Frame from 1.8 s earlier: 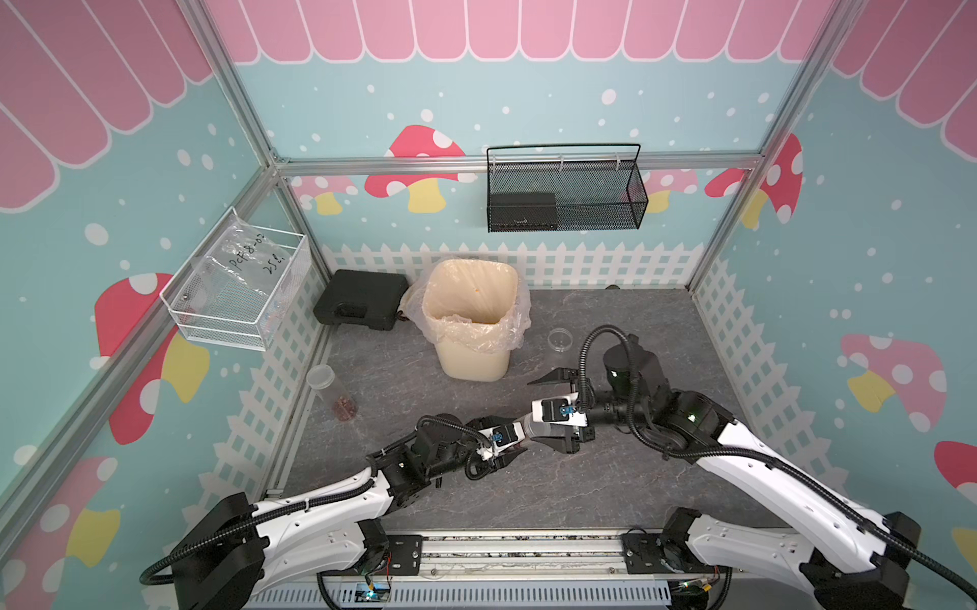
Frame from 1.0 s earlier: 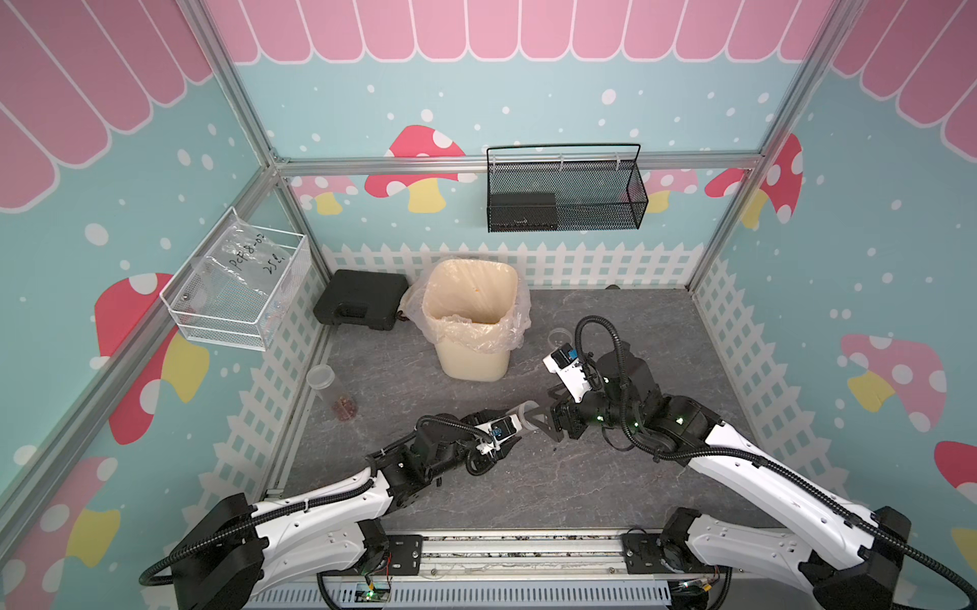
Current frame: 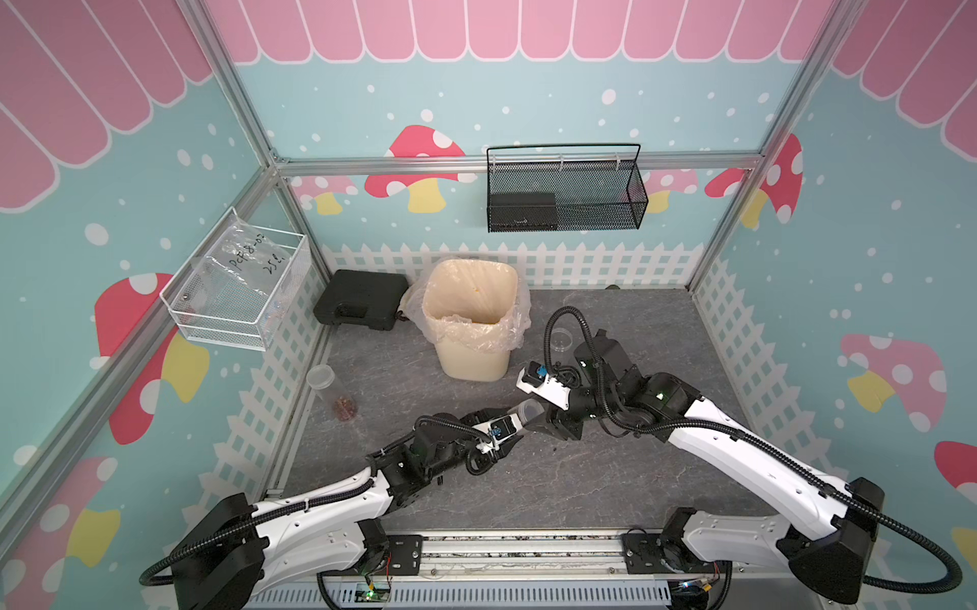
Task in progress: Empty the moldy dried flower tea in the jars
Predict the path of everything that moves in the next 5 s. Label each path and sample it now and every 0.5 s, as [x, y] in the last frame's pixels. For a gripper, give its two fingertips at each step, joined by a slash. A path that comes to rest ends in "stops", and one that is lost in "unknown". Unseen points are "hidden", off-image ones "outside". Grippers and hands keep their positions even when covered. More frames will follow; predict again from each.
robot's right gripper: [526, 424]/[532, 400] [538, 429]/[531, 402] [538, 433]/[528, 385] [539, 408]/[559, 364] [520, 411]/[542, 393] [520, 416]/[538, 402] [524, 417]/[535, 401] [540, 431]/[535, 406] [545, 433]/[539, 407] [537, 431]/[537, 377] [525, 402]/[550, 379]

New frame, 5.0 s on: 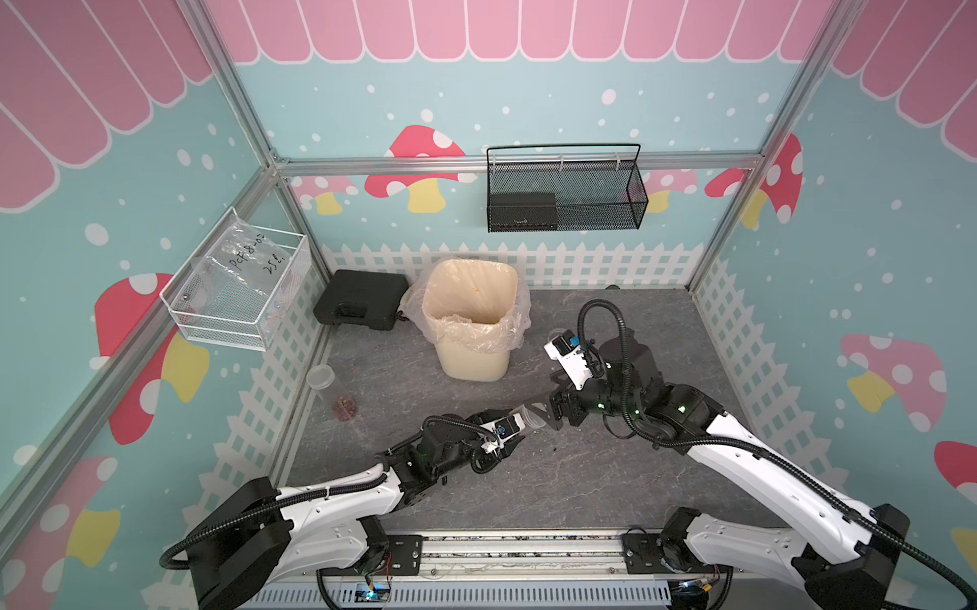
robot's right gripper: [525, 402]/[550, 379] [523, 418]/[543, 405] [528, 424]/[538, 407] [544, 434]/[536, 408] [545, 436]/[537, 409] [545, 443]/[545, 392] [533, 419]/[550, 395] [530, 424]/[545, 408] [529, 425]/[545, 404] [527, 430]/[543, 411] [534, 431]/[542, 413]

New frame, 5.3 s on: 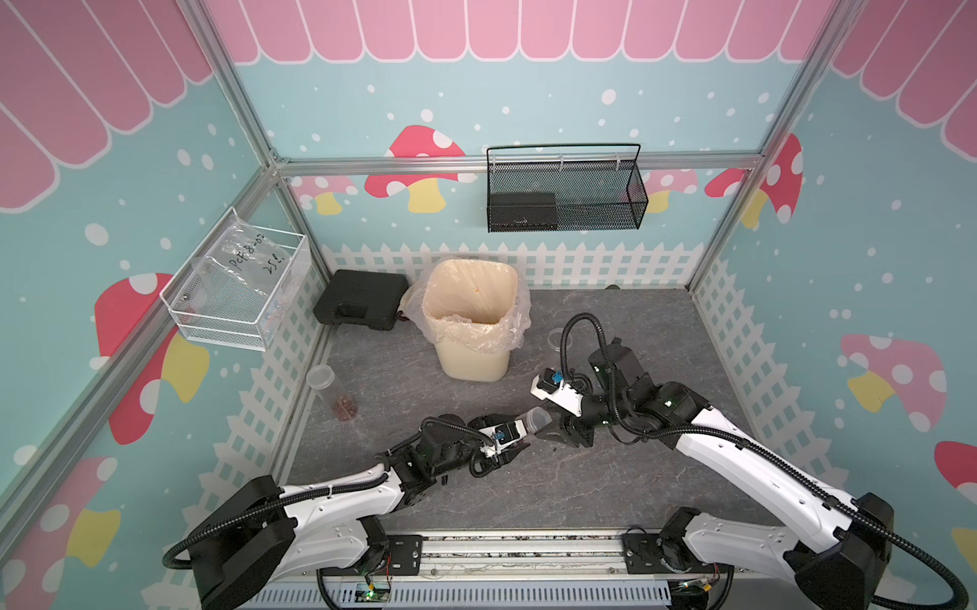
clear jar of dried flower tea: [519, 432] [515, 430] [515, 436] [506, 425] [496, 375] [477, 314] [471, 292] [479, 293] [475, 290] stops
clear round jar lid: [539, 419] [537, 416] [542, 392] stops
robot's left gripper: [520, 420]/[528, 444] [521, 418]/[530, 442] [522, 428]/[529, 453] [509, 415]/[520, 438] [491, 377]/[508, 397] [450, 308]/[472, 326] [439, 281]/[452, 303] [443, 272]/[443, 295] [439, 255]/[433, 277] [447, 260]/[437, 280] [456, 263]/[445, 281]
robot's right gripper: [537, 432]/[542, 410] [545, 431]/[541, 404] [546, 407]/[545, 397] [543, 409]/[552, 385] [541, 391]/[556, 371] [547, 378]/[568, 359] [547, 379]/[571, 360] [548, 392]/[571, 371] [548, 396]/[571, 375] stops

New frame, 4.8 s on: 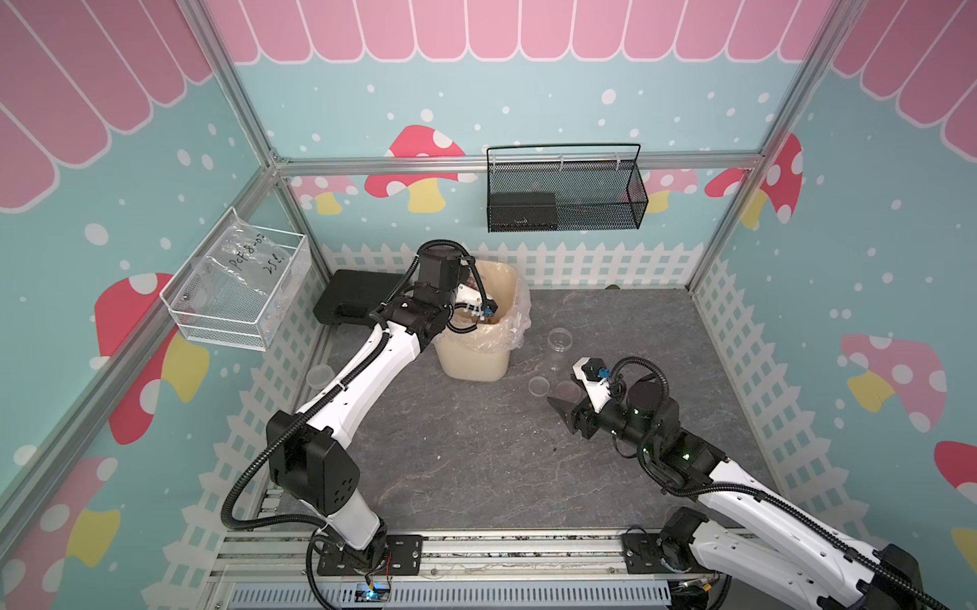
clear jar of dried flower tea: [472, 294] [472, 299] [466, 293] [465, 288] [467, 284] [469, 284] [469, 282] [467, 270] [466, 262] [466, 270] [463, 276]
robot's left gripper: [453, 260]/[442, 279] [459, 267]/[448, 285] [449, 270]/[442, 289] [452, 272]/[450, 293] [457, 266]/[456, 289] [459, 270]/[459, 293] [457, 268]/[459, 291] [436, 242]/[455, 283] [390, 247]/[435, 254] [427, 288]/[443, 259] [448, 274]/[453, 246]
robot's right gripper: [548, 399]/[570, 378] [545, 400]/[566, 380] [537, 376]/[558, 359] [500, 298]/[514, 292] [486, 287]/[492, 291] [481, 280]/[483, 283] [478, 280]/[478, 281] [479, 272]/[479, 273] [481, 265]/[481, 265] [479, 272]/[479, 272] [470, 279]/[470, 279]

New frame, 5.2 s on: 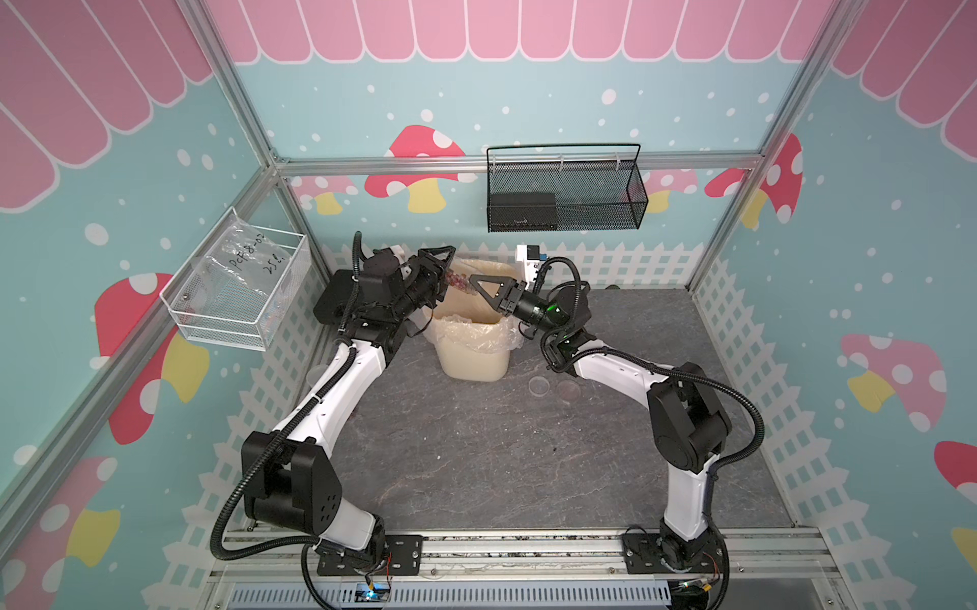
robot's left gripper: [450, 269]/[452, 248] [449, 262]/[451, 245] [438, 252]/[446, 237] [443, 258]/[462, 251] [453, 255]/[476, 253] [459, 255]/[482, 256] [447, 258]/[467, 253] [441, 263]/[451, 248] [449, 268]/[450, 251] stops
robot's right gripper: [471, 278]/[471, 278] [473, 277]/[473, 279] [494, 286]/[503, 284] [533, 330]/[554, 323] [554, 346]/[581, 339] [555, 349]/[584, 341] [548, 352]/[576, 344] [527, 322]/[543, 318] [489, 289]/[497, 289] [470, 285]/[474, 286] [465, 289]/[465, 289]

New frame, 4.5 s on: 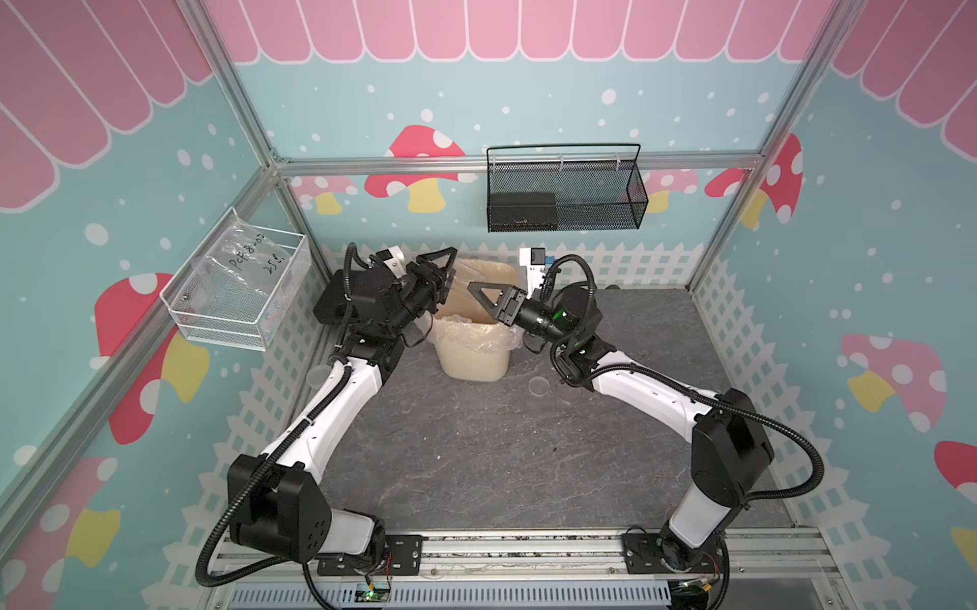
clear jar of dried flower tea: [463, 281] [469, 288] [483, 304] [520, 344] [543, 381] [547, 390] stops
robot's left gripper: [453, 268]/[454, 251] [451, 273]/[452, 256] [419, 294]/[449, 281] [418, 334]/[458, 344] [417, 346]/[457, 360] [415, 348]/[455, 362] [415, 349]/[455, 362] [415, 350]/[455, 363] [402, 351]/[445, 360] [368, 375]/[413, 366] [318, 389]/[364, 369]
robot's right gripper: [470, 285]/[474, 286] [465, 289]/[465, 289] [483, 307]/[484, 306] [515, 344]/[517, 343] [541, 387]/[543, 386] [542, 412]/[544, 411] [537, 415]/[544, 410] [532, 407]/[541, 399] [534, 396]/[545, 388] [536, 373]/[557, 357] [542, 375]/[568, 355]

